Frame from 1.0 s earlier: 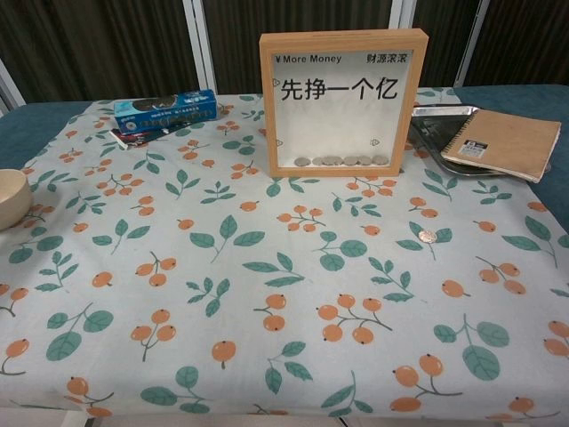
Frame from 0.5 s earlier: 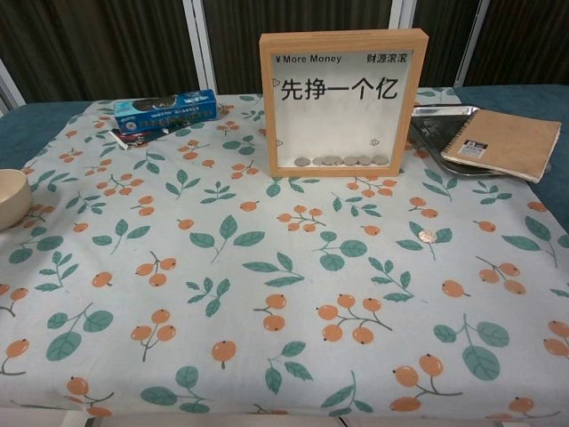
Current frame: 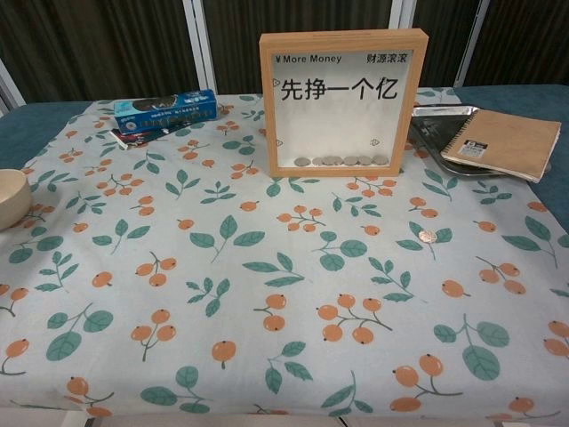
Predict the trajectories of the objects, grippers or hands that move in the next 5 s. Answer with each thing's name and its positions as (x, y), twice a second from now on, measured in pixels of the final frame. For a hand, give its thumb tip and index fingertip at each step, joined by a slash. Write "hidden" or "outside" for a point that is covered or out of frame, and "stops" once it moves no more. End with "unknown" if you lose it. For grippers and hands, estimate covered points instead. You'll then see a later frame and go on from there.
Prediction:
silver coin: (428, 237) (428, 237) (428, 237) (428, 237) (428, 237) (428, 237) (428, 237) (432, 238) (442, 243) (444, 244) (443, 237)
robot hand: outside (567, 182)/(529, 104) (506, 226)/(463, 156) (475, 243)/(437, 190) (454, 253)/(429, 222) (445, 255)/(421, 227) (444, 255)/(423, 233) (442, 251)/(427, 235) (440, 248)/(438, 241) (440, 247)/(422, 226) (443, 240)/(436, 230)

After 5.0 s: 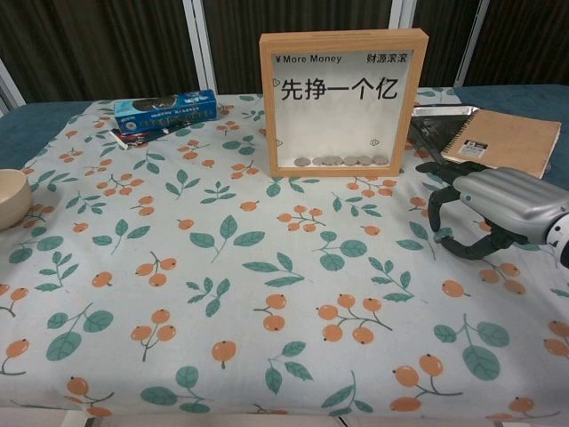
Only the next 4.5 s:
silver coin: (443, 237) (443, 237) (444, 226) (435, 152) (409, 44) (366, 11) (344, 25) (345, 29) (336, 134) (334, 160)
robot hand: (443, 240)/(436, 230) (443, 239)/(441, 233) (443, 228)/(445, 223) (434, 155)/(436, 150) (408, 45)/(410, 43) (366, 12)/(368, 7) (343, 27)/(347, 20) (343, 30)/(347, 23) (345, 35)/(348, 12) outside

